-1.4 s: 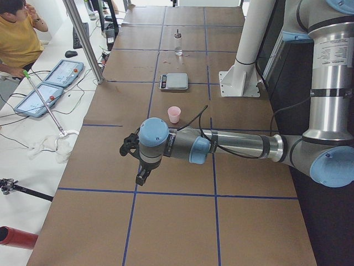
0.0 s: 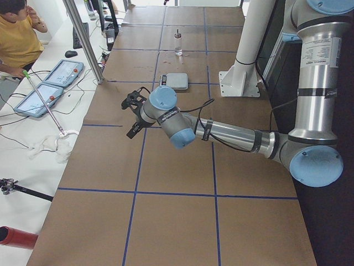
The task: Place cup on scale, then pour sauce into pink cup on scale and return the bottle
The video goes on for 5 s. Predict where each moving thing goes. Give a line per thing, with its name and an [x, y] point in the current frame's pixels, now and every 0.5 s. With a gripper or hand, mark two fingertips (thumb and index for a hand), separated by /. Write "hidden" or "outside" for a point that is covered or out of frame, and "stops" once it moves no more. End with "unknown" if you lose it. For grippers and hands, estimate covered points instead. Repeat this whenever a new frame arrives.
pink cup: hidden hidden [174, 115] [174, 115] [174, 115] [174, 115] [174, 112] [175, 98] [176, 84] [175, 77] [175, 72]
robot's left gripper: [131, 135]/[143, 121] [146, 121]/[151, 107] [159, 117]/[160, 110] [166, 118]/[166, 113] [172, 117]/[172, 112] [174, 118]/[175, 113] [175, 117]/[175, 116] [176, 110]/[176, 110] [176, 86]/[176, 85] [174, 75]/[174, 75] [176, 73]/[176, 73]

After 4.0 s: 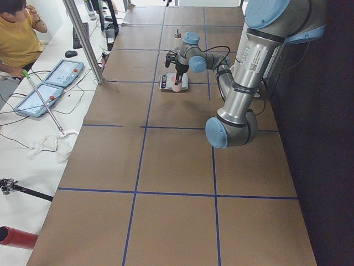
pink cup: [176, 84] [175, 77] [175, 72] stops
human hand on the right: [28, 11]/[26, 6] [29, 11]/[26, 6] [29, 12]/[26, 8] [29, 14]/[26, 10] [28, 16]/[26, 13] [29, 18]/[26, 16] [31, 19]/[28, 19] outside outside outside outside
robot's left gripper: [176, 86]/[176, 85] [174, 75]/[174, 75] [176, 73]/[176, 73] [176, 74]/[176, 74] [175, 76]/[175, 75] [175, 78]/[175, 71] [175, 79]/[178, 69] [158, 96]/[164, 87] [140, 127]/[148, 115] [134, 170]/[144, 152] [146, 191]/[154, 171]
robot's right gripper: [167, 6]/[164, 1] [167, 5]/[164, 1] [167, 5]/[164, 1] [167, 5]/[164, 1] [167, 6]/[164, 1] [167, 6]/[164, 1] [166, 5]/[164, 1] [166, 6]/[164, 3] [170, 13]/[169, 11] [180, 23]/[179, 19] [188, 33]/[186, 28]

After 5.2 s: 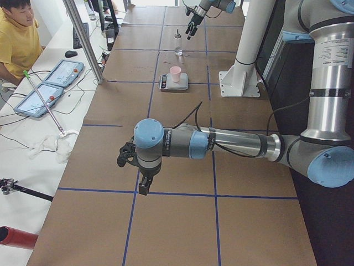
clear glass sauce bottle: [178, 44] [178, 44] [178, 44] [178, 44] [178, 44] [178, 44] [178, 44] [176, 42] [171, 39] [167, 36] [167, 39]
robot's right gripper: [188, 39]/[186, 33] [183, 48]/[182, 42] [182, 49]/[181, 43] [180, 47]/[179, 41] [179, 46]/[178, 40] [178, 46]/[177, 40] [176, 45]/[175, 40] [174, 44]/[173, 39] [169, 41]/[167, 34] [165, 41]/[162, 33] [165, 47]/[163, 38]

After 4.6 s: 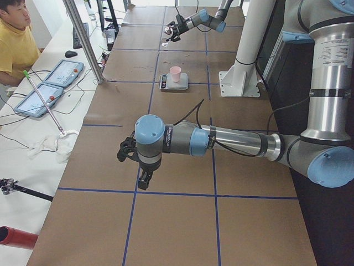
clear glass sauce bottle: [166, 36] [167, 40] [167, 44] stops
robot's right gripper: [164, 42]/[162, 34] [165, 47]/[163, 38] [168, 47]/[166, 39] [165, 49]/[164, 42] [163, 51]/[161, 45] [162, 50]/[161, 44] [162, 48]/[162, 43] stops

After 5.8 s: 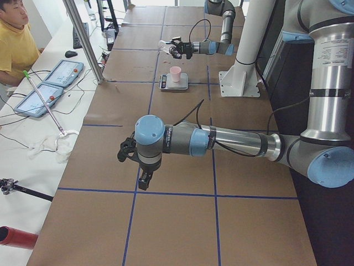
clear glass sauce bottle: [167, 48] [169, 50] [171, 52] [174, 53] [175, 51] [175, 45] [175, 42] stops
robot's left gripper: [146, 186]/[155, 166] [146, 186]/[155, 166] [146, 186]/[155, 166] [147, 186]/[155, 167] [151, 192]/[158, 172] [154, 200]/[158, 179] [153, 200]/[157, 179] [151, 198]/[156, 177] stops
robot's right gripper: [166, 52]/[165, 43] [167, 55]/[166, 46] [170, 56]/[168, 48] [174, 57]/[171, 51] [174, 54]/[172, 50] [173, 46]/[172, 42] [173, 43]/[172, 39] [170, 41]/[170, 36] [174, 43]/[173, 38] stops

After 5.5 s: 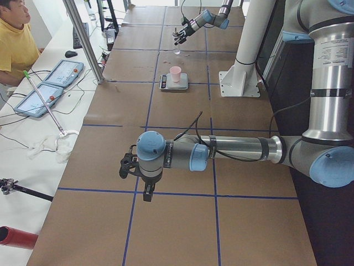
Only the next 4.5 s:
robot's right gripper: [174, 44]/[174, 40] [175, 45]/[174, 40] [175, 45]/[174, 40] [175, 45]/[174, 40] [176, 45]/[175, 39] [176, 45]/[175, 39] [178, 46]/[177, 40] [183, 47]/[182, 40] [187, 41]/[185, 34] [180, 31]/[178, 24]

